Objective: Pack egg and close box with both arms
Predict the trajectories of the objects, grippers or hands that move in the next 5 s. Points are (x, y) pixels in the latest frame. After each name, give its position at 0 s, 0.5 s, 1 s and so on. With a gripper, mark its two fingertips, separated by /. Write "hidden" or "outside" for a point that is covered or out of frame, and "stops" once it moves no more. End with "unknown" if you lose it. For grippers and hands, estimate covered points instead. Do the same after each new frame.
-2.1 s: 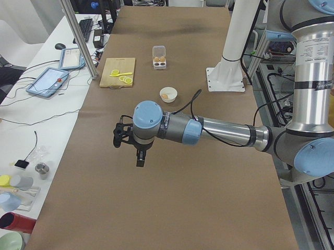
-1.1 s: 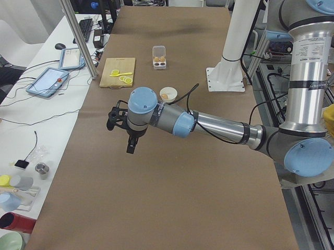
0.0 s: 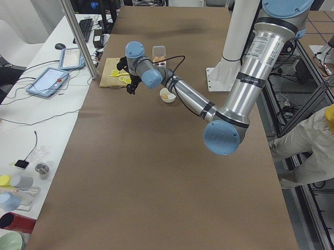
robot's left gripper: (133, 95)/(143, 85) (145, 87)/(154, 77) (154, 88)/(162, 81) (159, 91)/(166, 85) (159, 94)/(166, 88) (159, 95)/(165, 89) (159, 95)/(165, 89) (163, 95)/(169, 89) (164, 95)/(170, 89) stops

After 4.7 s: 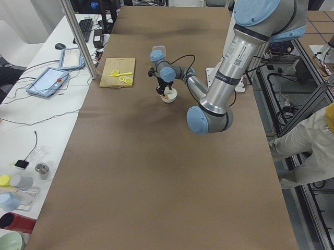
brown egg: (165, 96) (167, 96) (167, 96) (167, 95) (166, 90) (165, 82) (158, 64) (157, 59) (157, 56) (157, 59) (158, 60)
robot's left gripper: (164, 96)/(170, 90) (165, 97)/(171, 91) (164, 99)/(170, 94) (164, 98)/(169, 94) (164, 93)/(169, 90) (160, 81)/(165, 77) (154, 65)/(158, 61) (154, 59)/(158, 56) (154, 60)/(158, 56) (153, 62)/(157, 58) (156, 64)/(160, 61)

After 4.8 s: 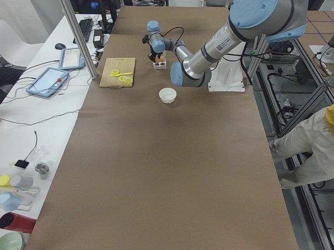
robot's left gripper: (155, 63)/(159, 60) (157, 64)/(161, 61) (155, 64)/(163, 58) (145, 60)/(153, 53) (125, 63)/(132, 54) (116, 91)/(124, 80) (120, 126)/(129, 111) (121, 138)/(131, 122) (125, 144)/(134, 127) (126, 146)/(135, 128) (126, 146)/(135, 128)
robot's right gripper: (161, 1)/outside (161, 1)/outside (161, 1)/outside (161, 1)/outside (158, 2)/outside (155, 7)/(153, 4) (153, 14)/(151, 13) (155, 24)/(155, 24) (155, 34)/(155, 34) (155, 42)/(155, 42) (156, 48)/(156, 48)

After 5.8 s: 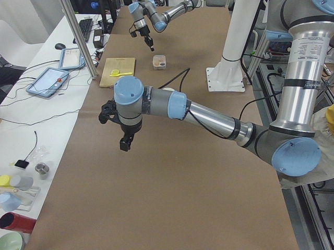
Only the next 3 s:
robot's left gripper: (128, 148)/(137, 130) (131, 152)/(139, 134) (133, 158)/(140, 139) (134, 164)/(140, 145) (146, 178)/(151, 158) (151, 187)/(155, 167) (149, 198)/(150, 176)
robot's right gripper: (153, 51)/(153, 51) (145, 43)/(143, 42) (141, 24)/(140, 20) (146, 9)/(145, 5) (150, 5)/(149, 0) stops

